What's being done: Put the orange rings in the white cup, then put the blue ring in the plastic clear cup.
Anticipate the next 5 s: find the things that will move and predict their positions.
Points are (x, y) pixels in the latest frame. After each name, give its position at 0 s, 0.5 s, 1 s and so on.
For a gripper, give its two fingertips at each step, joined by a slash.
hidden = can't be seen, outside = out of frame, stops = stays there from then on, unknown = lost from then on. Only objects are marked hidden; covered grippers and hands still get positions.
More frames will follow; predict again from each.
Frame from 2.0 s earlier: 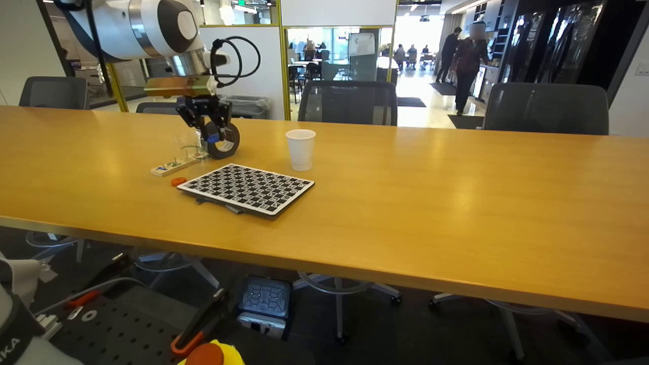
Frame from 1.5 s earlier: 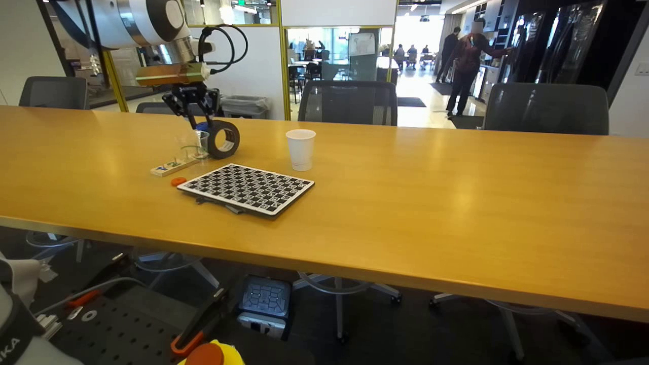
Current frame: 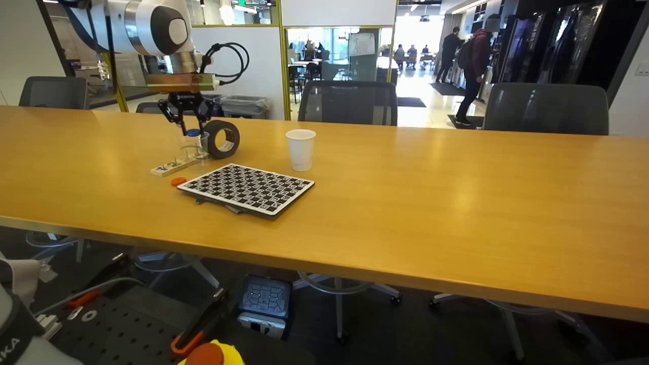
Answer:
blue ring: (193, 133) (196, 151) (200, 167) stops
gripper: (202, 133)/(187, 134) (206, 132)/(179, 134) (206, 131)/(173, 134) (199, 138)/(166, 140) (196, 150)/(162, 153) (193, 160)/(158, 165) (184, 168)/(148, 175) (187, 170)/(151, 178) (194, 172)/(160, 181) stops

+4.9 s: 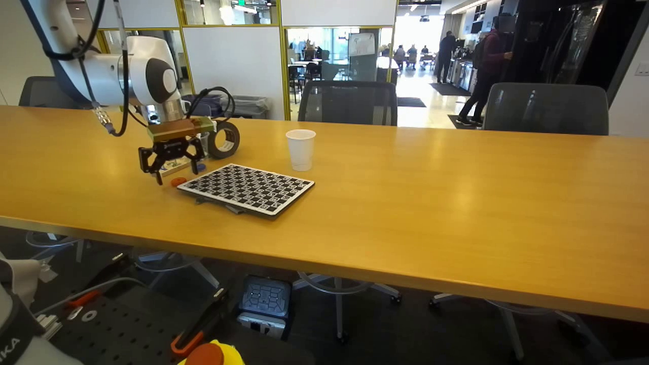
orange ring: (178, 181) (178, 181) (179, 181) (181, 180) (183, 174) (197, 156) (241, 126) (271, 124) (295, 123) (298, 125) hidden
gripper: (194, 173)/(162, 183) (194, 175)/(162, 184) (193, 176)/(165, 185) (188, 179)/(174, 183) (189, 173)/(175, 177) (201, 158)/(186, 161) (248, 125)/(234, 129) (287, 116)/(274, 120) (302, 124)/(290, 127) (306, 125)/(292, 128) (311, 121)/(283, 125)

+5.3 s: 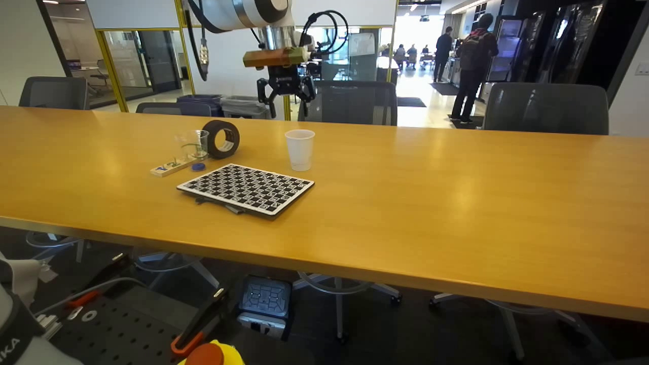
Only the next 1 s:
gripper: (305, 116)/(275, 118) (279, 110)/(247, 109) (254, 115)/(220, 112)

